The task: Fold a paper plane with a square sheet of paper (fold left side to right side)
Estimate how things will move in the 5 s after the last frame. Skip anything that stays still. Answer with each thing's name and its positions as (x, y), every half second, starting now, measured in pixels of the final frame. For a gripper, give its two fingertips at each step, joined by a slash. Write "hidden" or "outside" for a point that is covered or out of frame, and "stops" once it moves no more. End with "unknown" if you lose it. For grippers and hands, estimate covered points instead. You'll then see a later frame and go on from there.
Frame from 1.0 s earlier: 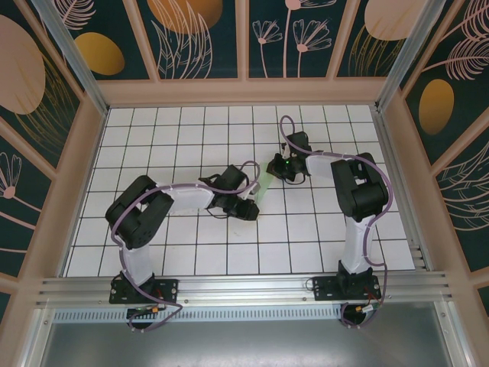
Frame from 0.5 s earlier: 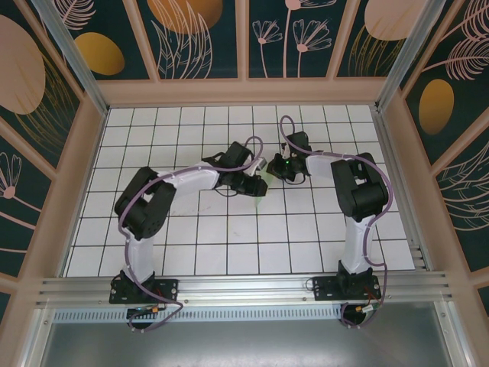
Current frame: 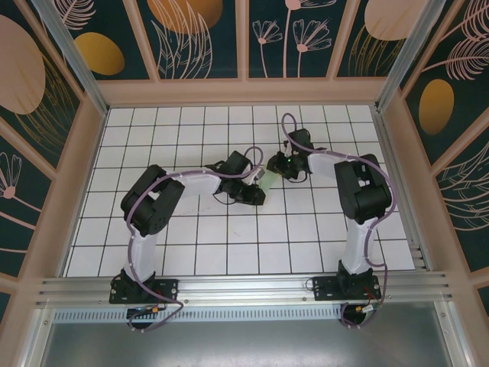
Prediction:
green paper plane: (267, 181) (267, 182) (267, 184) (286, 186) (291, 187) (291, 187) (291, 187) (288, 174) (285, 158) stops
robot's left gripper: (260, 202)/(264, 202) (244, 184)/(253, 186) (233, 174)/(244, 175) (229, 171)/(241, 172) (214, 168)/(235, 169) (211, 167)/(234, 167) (211, 167)/(235, 167) (202, 165)/(228, 165) (199, 169)/(226, 168) stops
robot's right gripper: (269, 168)/(275, 171) (273, 159)/(287, 165) (274, 181)/(276, 182) (296, 184)/(298, 185) (305, 176)/(319, 180) (282, 190)/(297, 194) (287, 194)/(294, 195) (288, 165)/(289, 165) (284, 166)/(287, 166) (283, 168)/(288, 168) (281, 164)/(291, 163)

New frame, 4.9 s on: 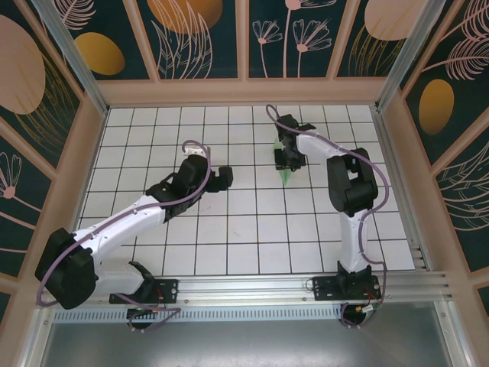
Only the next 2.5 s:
robot's left gripper: (200, 172)/(226, 171) (165, 158)/(192, 150) (126, 171)/(155, 160) (121, 185)/(149, 175) (125, 175)/(153, 168) (125, 174)/(154, 167)
robot's right gripper: (282, 167)/(290, 167) (299, 148)/(316, 149) (328, 165)/(354, 172) (330, 165)/(356, 170) stops

